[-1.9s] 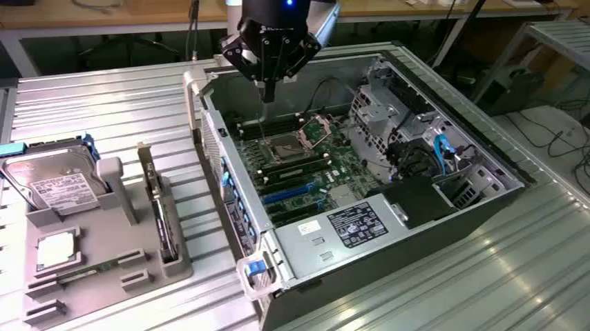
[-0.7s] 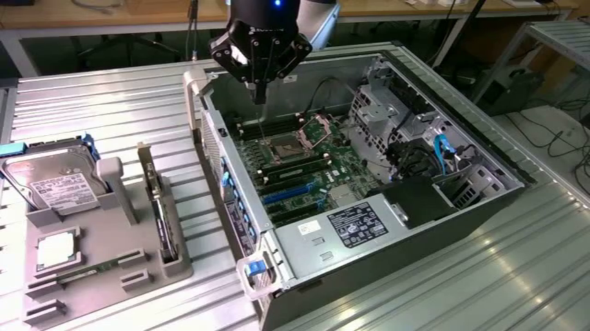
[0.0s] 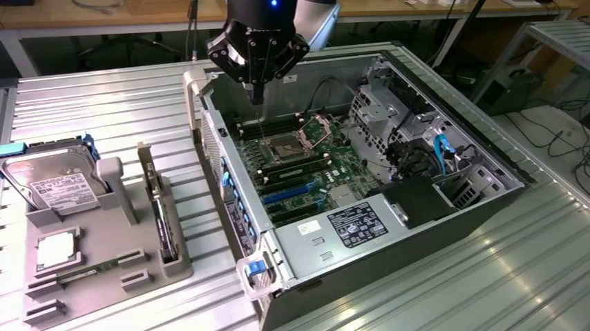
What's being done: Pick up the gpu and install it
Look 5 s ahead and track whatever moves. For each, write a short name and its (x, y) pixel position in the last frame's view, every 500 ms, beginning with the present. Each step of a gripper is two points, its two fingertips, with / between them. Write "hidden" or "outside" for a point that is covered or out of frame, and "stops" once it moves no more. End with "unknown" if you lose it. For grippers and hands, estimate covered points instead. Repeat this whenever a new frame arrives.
gripper: (256, 101)/(255, 101) (243, 110)/(243, 110) (229, 115)/(229, 115) (226, 116)/(225, 116) (220, 118)/(219, 118) (215, 119)/(215, 119) (211, 121)/(211, 121) (206, 123)/(206, 123) (201, 125)/(201, 125) (197, 127)/(196, 127) (192, 129)/(192, 129)

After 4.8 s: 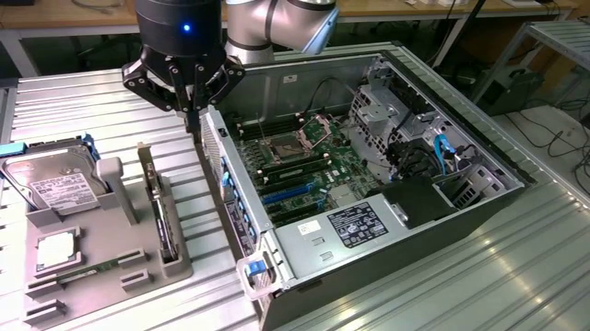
gripper: (194, 128)/(193, 128) (189, 130)/(189, 130) (185, 132)/(184, 132) (177, 138)/(176, 138) (168, 143)/(167, 143) (154, 149)/(153, 149) (141, 154)/(140, 154) (138, 155)/(138, 155) (138, 155)/(138, 155) (138, 155)/(138, 155) (147, 154)/(129, 157)

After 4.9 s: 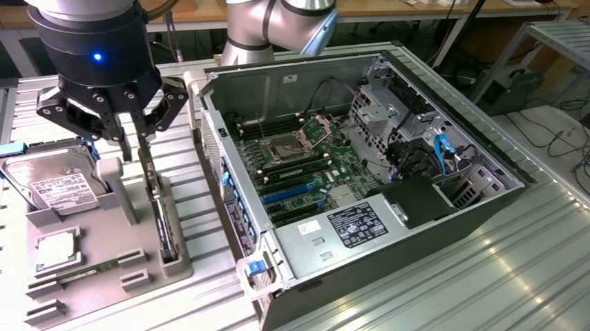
gripper: (145, 154)/(131, 156) (153, 152)/(122, 157) (159, 151)/(115, 160) (160, 152)/(116, 161) (162, 152)/(118, 162) (163, 153)/(119, 164) (163, 155)/(120, 166) (164, 158)/(121, 168) (165, 160)/(122, 171) stops

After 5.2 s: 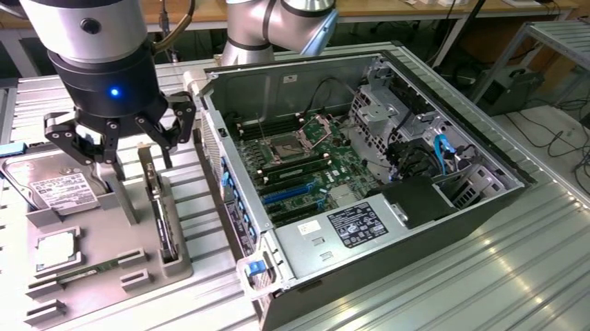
gripper: (166, 165)/(124, 175) (166, 166)/(125, 177) (167, 168)/(126, 179) (167, 170)/(126, 181) (167, 171)/(127, 182) (168, 173)/(128, 184) (169, 176)/(128, 187) (169, 178)/(129, 189) (170, 181)/(130, 192) (171, 185)/(131, 196) (172, 188)/(133, 199)

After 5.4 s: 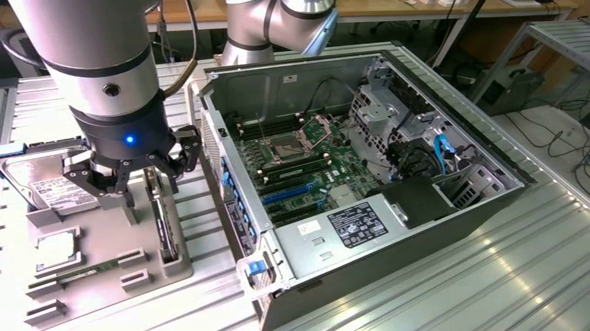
gripper: (172, 190)/(133, 201) (173, 193)/(134, 205) (174, 196)/(135, 207) (174, 198)/(137, 210) (175, 201)/(138, 213) (176, 204)/(139, 216) (177, 207)/(140, 219) (177, 209)/(141, 221) stops

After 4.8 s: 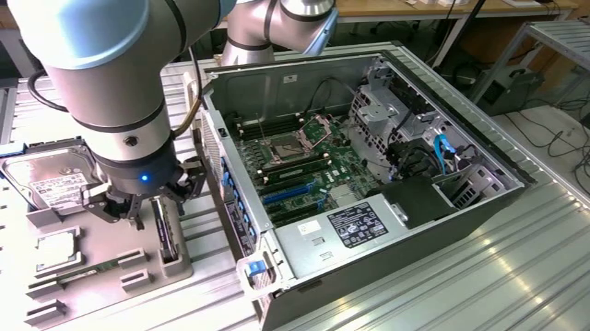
gripper: (179, 212)/(143, 224) (179, 212)/(144, 224) (178, 210)/(143, 221) (178, 207)/(143, 218) (178, 210)/(144, 221) (179, 213)/(146, 224) (180, 216)/(147, 226) (180, 217)/(147, 226) (180, 218)/(147, 227) (177, 220)/(150, 228) (173, 221)/(155, 226)

